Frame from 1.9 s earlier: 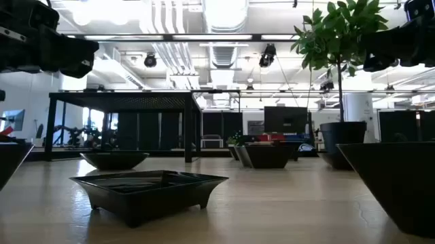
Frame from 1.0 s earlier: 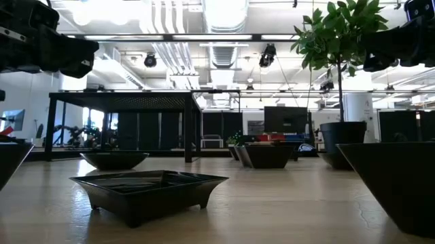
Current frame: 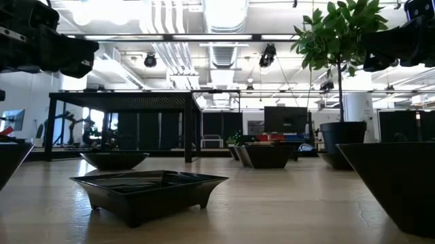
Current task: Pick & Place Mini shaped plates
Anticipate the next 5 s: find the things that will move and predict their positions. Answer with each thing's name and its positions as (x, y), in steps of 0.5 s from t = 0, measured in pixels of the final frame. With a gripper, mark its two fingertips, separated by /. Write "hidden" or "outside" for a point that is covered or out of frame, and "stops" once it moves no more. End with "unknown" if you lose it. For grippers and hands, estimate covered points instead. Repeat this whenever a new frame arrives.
robot's left gripper: (98, 56)/(98, 56) (98, 56)/(98, 56) (98, 56)/(98, 56) (98, 56)/(98, 56) (98, 56)/(98, 56) (98, 54)/(98, 54) (108, 68)/(108, 68) (112, 78)/(112, 78) (109, 97)/(109, 97) (116, 108)/(114, 107) (107, 137)/(105, 137)

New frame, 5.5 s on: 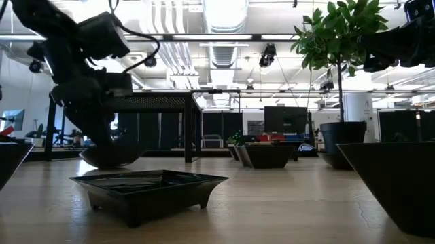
shallow round black dish: (111, 157) (113, 159) (113, 160) (112, 158) (111, 156) (134, 106) (152, 73) (150, 73) (133, 85) (122, 91) hidden
robot's left gripper: (109, 153)/(108, 152) (120, 139)/(119, 138) (114, 153)/(113, 153) (111, 162)/(109, 163) (108, 154)/(108, 154) (130, 100)/(131, 100) (149, 59)/(149, 59) (140, 72)/(140, 72) (119, 82)/(119, 82) (115, 90)/(115, 90) (114, 94)/(114, 94)

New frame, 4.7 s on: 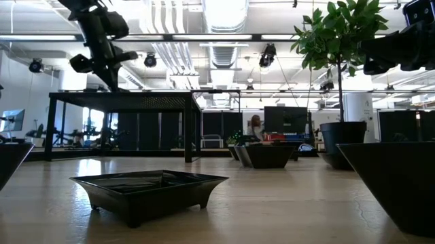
robot's left gripper: (115, 90)/(115, 90) (114, 94)/(114, 94) (114, 94)/(114, 94) (112, 94)/(116, 93) (122, 85)/(125, 84) (114, 90)/(117, 90) (110, 99)/(113, 99) (112, 95)/(115, 95) (125, 94)/(128, 94) (123, 102)/(126, 103) (123, 94)/(126, 94)

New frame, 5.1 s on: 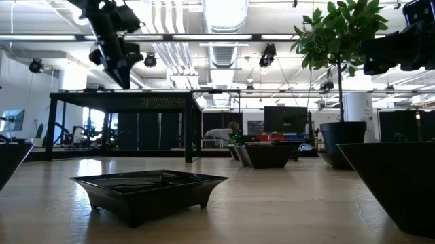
robot's left gripper: (125, 86)/(128, 86) (127, 66)/(130, 65) (127, 57)/(128, 55) (121, 56)/(119, 52) (123, 58)/(121, 55) (124, 58)/(123, 55) (125, 58)/(124, 55) (125, 58)/(124, 55) (125, 62)/(124, 59) (128, 58)/(127, 56) (128, 58)/(127, 56)
robot's right gripper: (359, 47)/(359, 47) (359, 47)/(359, 47) (359, 47)/(359, 47) (359, 47)/(359, 47) (360, 46)/(359, 46) (348, 42)/(348, 42) (328, 66)/(328, 66) (305, 74)/(305, 74) (290, 93)/(293, 97) (284, 128)/(289, 129) (276, 140)/(282, 140)

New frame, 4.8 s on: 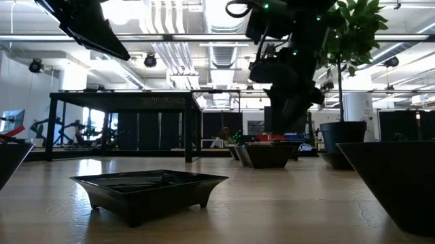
faceted black mini bowl: (264, 157) (264, 157) (264, 157) (260, 157) (266, 152) (254, 136) (244, 91) (237, 71) (237, 71) (235, 67) (232, 64)
robot's left gripper: (128, 58)/(127, 56) (128, 58)/(127, 56) (128, 58)/(127, 55) (129, 58)/(127, 55) (129, 58)/(127, 55) (145, 35)/(143, 31) (168, 23)/(167, 20) (203, 29)/(205, 27) (219, 47)/(222, 47) (216, 54)/(220, 54) (214, 61)/(217, 62)
robot's right gripper: (274, 134)/(280, 134) (279, 142)/(284, 142) (278, 152)/(283, 152) (273, 153)/(277, 153) (279, 156)/(279, 156) (263, 122)/(263, 122) (254, 80)/(254, 80) (247, 64)/(247, 64) (246, 64)/(246, 64) (245, 62)/(245, 62) (243, 55)/(243, 55)

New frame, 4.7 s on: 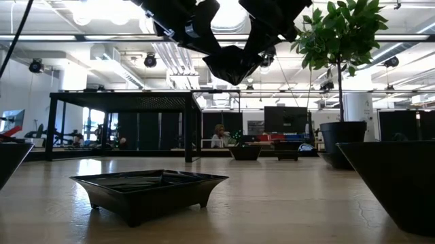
faceted black mini bowl: (233, 64) (231, 64) (228, 64) (223, 61) (210, 55) (190, 67) hidden hidden hidden hidden hidden
robot's left gripper: (216, 55)/(220, 56) (214, 62)/(218, 62) (217, 62)/(217, 62) (214, 60)/(214, 60) (200, 49)/(200, 49) (180, 66)/(180, 66) (165, 85)/(165, 85) (162, 95)/(162, 95) stops
robot's right gripper: (243, 58)/(243, 58) (241, 53)/(241, 53) (241, 53)/(241, 53) (241, 41)/(245, 43) (250, 10)/(252, 16) (251, 6)/(253, 12) stops

